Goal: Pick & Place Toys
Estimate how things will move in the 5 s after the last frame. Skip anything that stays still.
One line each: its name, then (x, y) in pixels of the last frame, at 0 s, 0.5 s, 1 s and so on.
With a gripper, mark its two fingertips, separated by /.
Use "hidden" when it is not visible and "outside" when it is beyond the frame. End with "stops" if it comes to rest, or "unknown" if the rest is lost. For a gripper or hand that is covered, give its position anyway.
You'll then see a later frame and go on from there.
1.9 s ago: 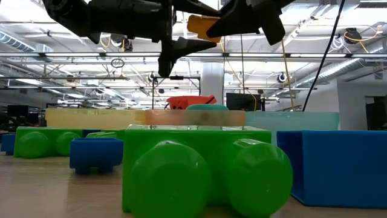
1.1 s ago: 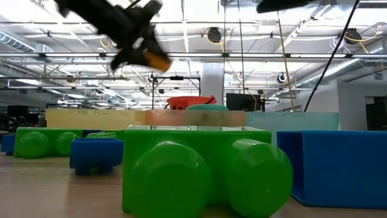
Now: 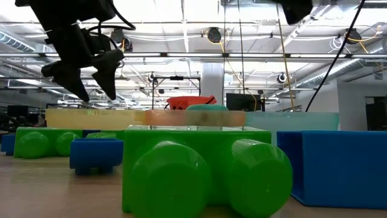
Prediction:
large blue toy block: (336, 168) (336, 168) (336, 168) (327, 167) (311, 154) (254, 31) (212, 25) (203, 28) (203, 33) (157, 65) (109, 90)
robot's left gripper: (88, 102)/(114, 100) (104, 99)/(128, 94) (105, 97)/(130, 92) (106, 98)/(131, 92) (107, 98)/(132, 91) (163, 65)/(180, 36) (201, 52)/(209, 8) (204, 50)/(211, 15) (206, 41)/(209, 27) (163, 70)/(170, 63) (107, 96)/(116, 95)
robot's right gripper: outside outside outside/(272, 40) (318, 147)/(270, 136) (306, 132)/(288, 129) (252, 35)/(248, 34) (211, 28)/(212, 25) (205, 30)/(205, 27) (204, 33)/(206, 30) (256, 15)/(255, 19) (265, 38)/(263, 41)

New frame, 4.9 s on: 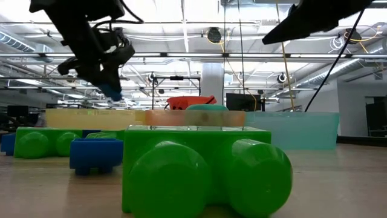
green two-stud block: (204, 171) (204, 171) (204, 171) (204, 171) (204, 171) (232, 133) (225, 84) (218, 35) (234, 29) (224, 39) (215, 44)
robot's left gripper: (112, 93)/(121, 92) (100, 101)/(117, 102) (102, 102)/(125, 102) (104, 102)/(128, 101) (117, 98)/(140, 95) (122, 98)/(144, 93) (123, 98)/(146, 93) (131, 97)/(152, 90) (181, 57)/(190, 31) (214, 48)/(221, 22) (219, 47)/(226, 20)
robot's right gripper: (266, 37)/(264, 40) (264, 37)/(262, 40) (253, 7)/(248, 18) outside/(219, 13) (251, 50)/(208, 81) (235, 128)/(198, 133) (236, 126)/(198, 127) (213, 58)/(199, 63) (232, 38)/(232, 41) (223, 41)/(223, 47) (213, 46)/(213, 51)

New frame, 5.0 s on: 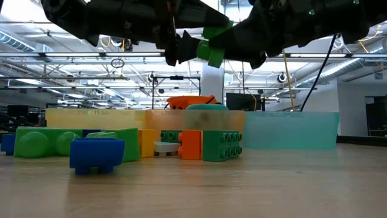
green two-stud block: (215, 44) (211, 27) (207, 11) (178, 36) (133, 87) (123, 113) hidden hidden hidden hidden hidden
dark green eight-stud brick: (222, 146) (222, 146) (222, 146) (222, 146) (222, 146) (222, 146) (222, 146) (222, 146) (223, 146) (230, 141) (246, 53)
yellow plastic bin: (96, 130) (96, 130) (96, 130) (96, 130) (96, 130) (96, 130) (102, 129) (112, 129) stops
orange plastic bin: (195, 129) (195, 129) (195, 129) (195, 129) (195, 129) (195, 129) (200, 129) (212, 129) stops
teal plastic bin: (291, 130) (291, 130) (291, 130) (291, 130) (291, 130) (291, 130) (294, 130) (303, 131) stops
robot's left gripper: (219, 47)/(226, 20) (221, 43)/(225, 22) (224, 30)/(226, 21) (178, 18)/(181, 12) (133, 83)/(138, 79) (126, 109)/(132, 108) (119, 119)/(136, 113) (131, 102)/(144, 88) (133, 102)/(146, 86) (135, 102)/(146, 85) (145, 81)/(148, 57)
robot's right gripper: (213, 46)/(213, 51) (213, 45)/(213, 50) (213, 45)/(214, 51) (238, 39)/(234, 50) (240, 31)/(236, 43) (239, 30)/(236, 41) (239, 30)/(236, 42) (226, 57)/(216, 66) (237, 145)/(221, 140) (238, 143)/(233, 142) (250, 45)/(246, 49)

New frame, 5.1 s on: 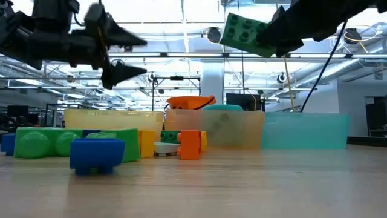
dark green eight-stud brick: (250, 36) (250, 31) (250, 26) (240, 18) (235, 18) (221, 20) (161, 36) (122, 94) hidden hidden hidden
robot's left gripper: (147, 71)/(147, 44) (169, 44)/(163, 8) (230, 28)/outside (232, 29)/outside (232, 30)/(239, 5) (231, 12)/(232, 3) (164, 30)/(166, 26) (120, 101)/(126, 100) (117, 107)/(130, 104) (134, 92)/(136, 75) (72, 62)/(63, 47)
robot's right gripper: (254, 40)/(250, 44) (254, 29)/(252, 34) (255, 30)/(252, 34) (244, 23)/(242, 27) (242, 21)/(240, 25) (240, 24)/(239, 31) outside/(258, 10) (257, 8)/(253, 28) (257, 6)/(252, 27) (257, 10)/(252, 30) (257, 13)/(252, 32)

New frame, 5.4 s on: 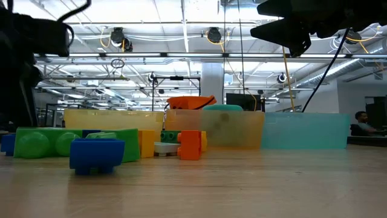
small blue brick: (17, 144) (17, 144) hidden hidden (86, 70) (110, 82) (133, 94) hidden hidden hidden hidden
green two-stud block: (48, 142) (48, 142) (48, 143) (47, 143) (47, 144) (47, 144) (47, 144) (47, 144) (47, 144) (47, 144) (32, 144)
robot's left gripper: (32, 126)/(26, 126) (35, 132)/(34, 132) (39, 142)/(29, 141) (41, 149)/(34, 152) (52, 110)/(47, 109) (107, 82)/(111, 82) (127, 105)/(138, 104) (126, 104)/(141, 103) (123, 102)/(136, 88) (81, 89)/(72, 60) (63, 145)/(62, 146)
robot's right gripper: (257, 13)/(252, 32) (264, 5)/(254, 26) (264, 5)/(254, 26) (263, 6)/(254, 26) (263, 6)/(254, 26) (263, 6)/(254, 26) (263, 6)/(254, 27) (263, 8)/(255, 28) (263, 9)/(254, 29) (261, 14)/(253, 33) (261, 15)/(253, 34)

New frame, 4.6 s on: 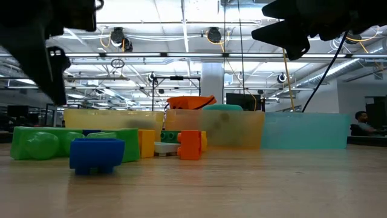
green two-stud block: (47, 144) (28, 144) (27, 144) (35, 126) (44, 105) (54, 83) (128, 64) (135, 80) (135, 101) hidden hidden
robot's left gripper: (69, 103)/(56, 80) (58, 152)/(57, 156) (31, 157)/(23, 164) (0, 162)/outside (3, 162)/outside (62, 96)/(59, 92) (133, 67)/(140, 66) (138, 83)/(146, 84) (140, 111)/(149, 110) (140, 111)/(152, 112) (155, 64)/(161, 47)

